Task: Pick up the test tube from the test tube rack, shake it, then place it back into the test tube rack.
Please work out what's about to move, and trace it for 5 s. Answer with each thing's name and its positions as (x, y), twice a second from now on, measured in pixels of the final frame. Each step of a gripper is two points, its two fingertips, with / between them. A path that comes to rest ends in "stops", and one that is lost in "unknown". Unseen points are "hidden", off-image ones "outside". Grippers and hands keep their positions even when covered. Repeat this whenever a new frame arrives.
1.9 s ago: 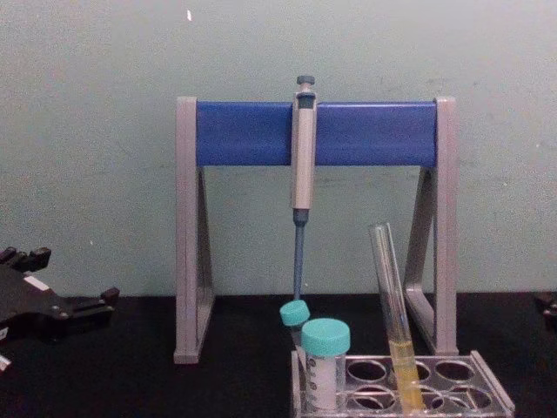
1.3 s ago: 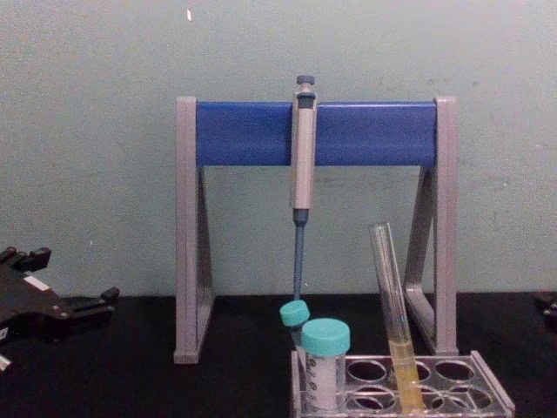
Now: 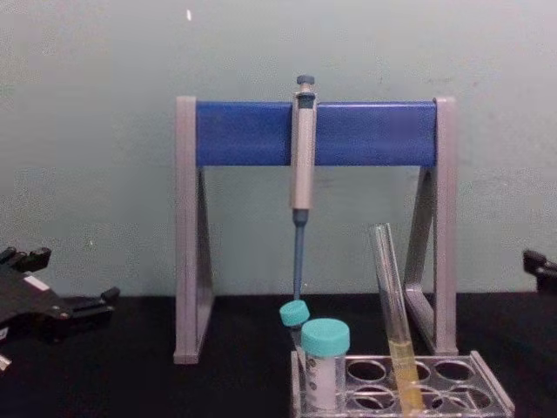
glass test tube with yellow liquid: (398, 327) (398, 327) (398, 327) (398, 327) (398, 327) (398, 327) (398, 327) (398, 327) (398, 327) (400, 326) (407, 293)
robot's right gripper: (530, 260)/outside (455, 251)/(510, 210) (389, 267)/(438, 230) (372, 272)/(419, 242) (362, 288)/(407, 259) (361, 287)/(405, 258) (361, 286)/(406, 257) (365, 282)/(400, 260) (378, 275)/(391, 267) (380, 274)/(391, 268) (387, 251)/(397, 245)

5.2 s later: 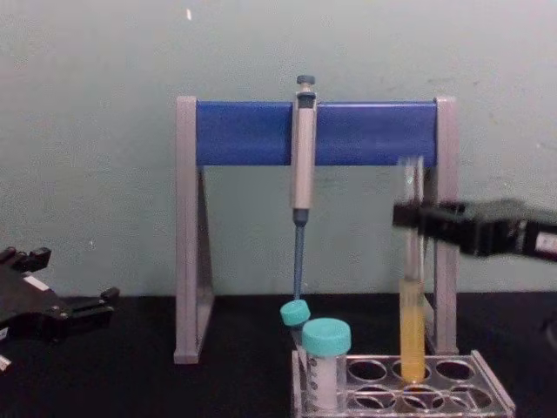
glass test tube with yellow liquid: (412, 271) (447, 177) (452, 181) (431, 192) (446, 224) (487, 216) (456, 162) (468, 175) (480, 188) (480, 196) (433, 181)
robot's right gripper: (399, 212)/(410, 208) (445, 119)/(458, 116) (448, 127)/(460, 122) (427, 128)/(439, 123) (435, 159)/(442, 154) (466, 172)/(476, 159) (450, 109)/(463, 104) (425, 117)/(432, 116) (486, 177)/(493, 170) (469, 140)/(481, 132) (426, 113)/(437, 110)

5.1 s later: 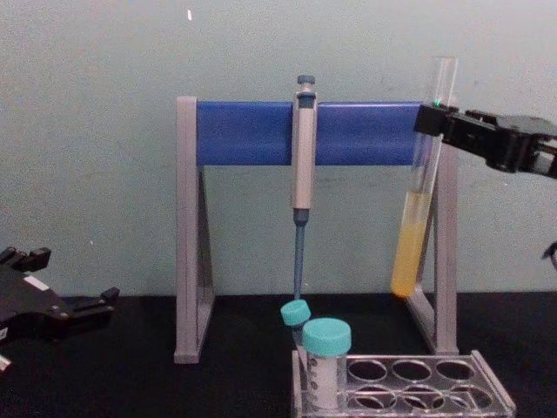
glass test tube with yellow liquid: (423, 178) (480, 226) (490, 202) (439, 178) (461, 211) (479, 210) (465, 212) (452, 219) (440, 235) (429, 264) (422, 286)
robot's right gripper: (422, 115)/(432, 112) (468, 159)/(474, 155) (476, 150)/(488, 142) (437, 120)/(448, 117) (458, 147)/(465, 143) (474, 150)/(482, 145) (461, 151)/(469, 147) (447, 155)/(455, 150) (436, 172)/(444, 167) (420, 205)/(428, 199) (410, 235)/(419, 229)

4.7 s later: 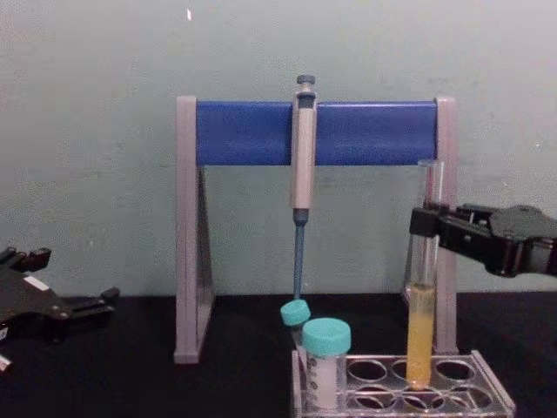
glass test tube with yellow liquid: (425, 275) (420, 293) (415, 311) (413, 320) (414, 324) (414, 327) (414, 326) (405, 326) stops
robot's right gripper: (416, 217)/(424, 211) (407, 244)/(415, 238) (401, 260)/(409, 253) (402, 267)/(410, 260) (402, 273)/(410, 266) (404, 274)/(413, 267) (404, 273)/(412, 267) (399, 275)/(413, 264) (390, 282)/(419, 258) (388, 285)/(423, 256) (440, 175)/(493, 156)

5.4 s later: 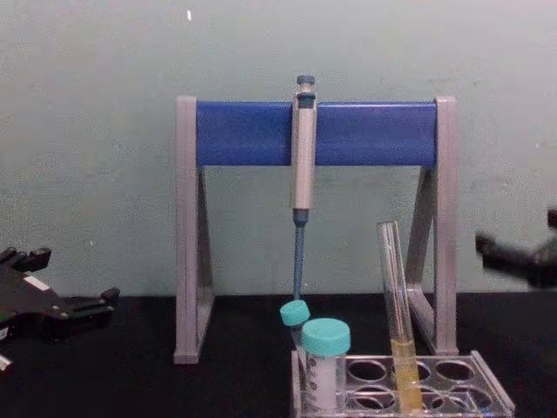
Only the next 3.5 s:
robot's right gripper: (482, 239)/(551, 213) (491, 313)/outside stops

